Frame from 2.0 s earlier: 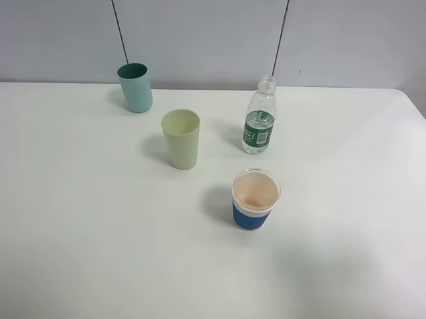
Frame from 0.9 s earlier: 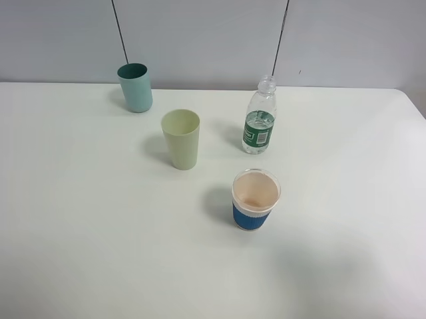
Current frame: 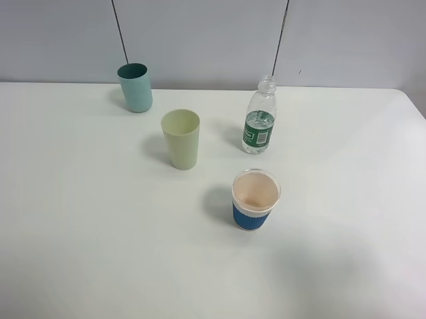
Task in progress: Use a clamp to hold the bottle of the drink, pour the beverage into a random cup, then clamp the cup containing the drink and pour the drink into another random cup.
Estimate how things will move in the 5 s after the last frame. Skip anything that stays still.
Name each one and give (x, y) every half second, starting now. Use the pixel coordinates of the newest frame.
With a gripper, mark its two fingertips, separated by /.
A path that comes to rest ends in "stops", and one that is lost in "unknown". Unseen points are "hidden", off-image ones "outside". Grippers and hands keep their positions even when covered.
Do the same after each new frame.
black robot gripper: outside outside outside outside outside outside outside outside (369, 121)/(401, 104) (330, 124)/(366, 108) (295, 138)/(334, 116)

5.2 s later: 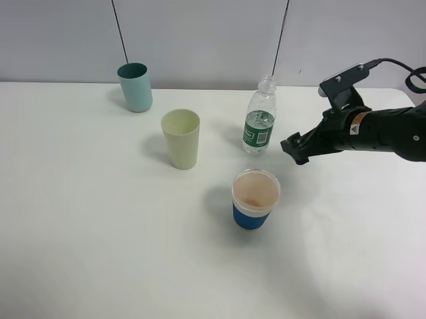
clear plastic bottle with green label: (260, 118) (260, 118) (260, 118) (260, 118) (260, 118) (260, 118) (260, 118) (258, 115) (262, 108) (256, 88) (249, 68)
black robot gripper: (282, 144)/(322, 120) (262, 135)/(300, 106) (248, 132)/(284, 107) (241, 129)/(276, 106) (238, 127)/(272, 104) (236, 132)/(270, 109) (233, 138)/(267, 114) (240, 132)/(262, 120) (243, 126)/(265, 113) (238, 108)/(260, 94) (233, 90)/(254, 74)

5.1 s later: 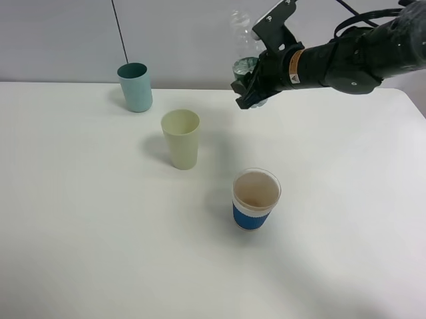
clear plastic bottle with green label: (248, 63) (233, 72) (221, 82) (217, 90) (220, 93) (222, 92) (223, 91) (223, 89) (223, 88) stops
black robot gripper: (232, 85)/(253, 69) (223, 94)/(239, 73) (216, 102)/(229, 76) (216, 109)/(227, 79) (224, 112)/(229, 80) (229, 113)/(229, 77) (234, 112)/(227, 75) (236, 110)/(226, 73) (238, 108)/(225, 71) (240, 105)/(223, 69) (241, 104)/(222, 67)

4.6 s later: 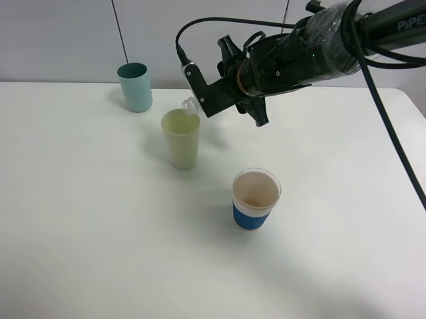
clear plastic bottle with green label: (224, 86) (224, 85) (224, 84) (224, 83) (224, 80) (224, 77) (224, 76) (224, 75) (225, 72) stops
black robot gripper: (240, 105)/(223, 68) (241, 104)/(222, 67) (242, 102)/(222, 66) (243, 101)/(221, 64) (244, 98)/(221, 62) (244, 95)/(220, 59) (244, 93)/(219, 58) (245, 91)/(219, 57) (247, 86)/(220, 54) (247, 84)/(219, 53) (246, 79)/(217, 51)

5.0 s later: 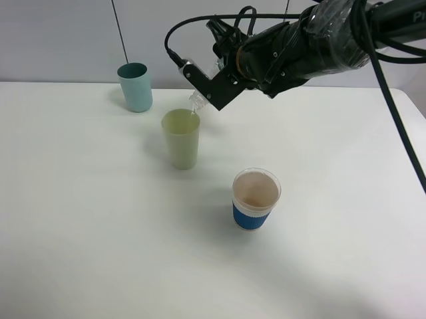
clear plastic bottle with green label: (223, 69) (218, 69) (212, 71) (212, 73) (214, 75) (214, 71) (219, 60) (228, 50) (241, 48) (250, 52) (259, 57)
black robot gripper: (246, 79)/(217, 51) (243, 76)/(213, 52) (238, 76)/(208, 53) (237, 76)/(206, 55) (237, 75)/(205, 57) (232, 79)/(211, 54) (220, 81)/(226, 49) (215, 67)/(238, 49) (222, 52)/(250, 48) (230, 59)/(258, 55) (238, 69)/(266, 63)

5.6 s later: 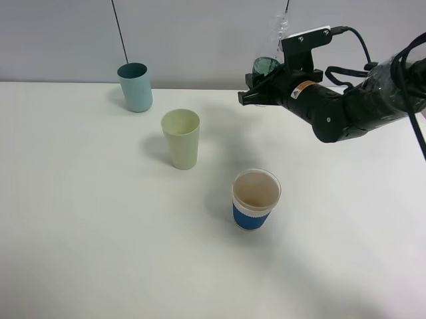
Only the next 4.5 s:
clear plastic bottle with green label: (270, 63) (269, 83) (268, 101) (268, 102) (270, 105) stops
black robot gripper: (247, 79)/(275, 71) (249, 96)/(276, 88) (251, 112)/(276, 104) (251, 112)/(277, 104) (246, 114)/(285, 102) (266, 80)/(305, 69) (286, 45)/(325, 36) (306, 11)/(345, 3) outside outside

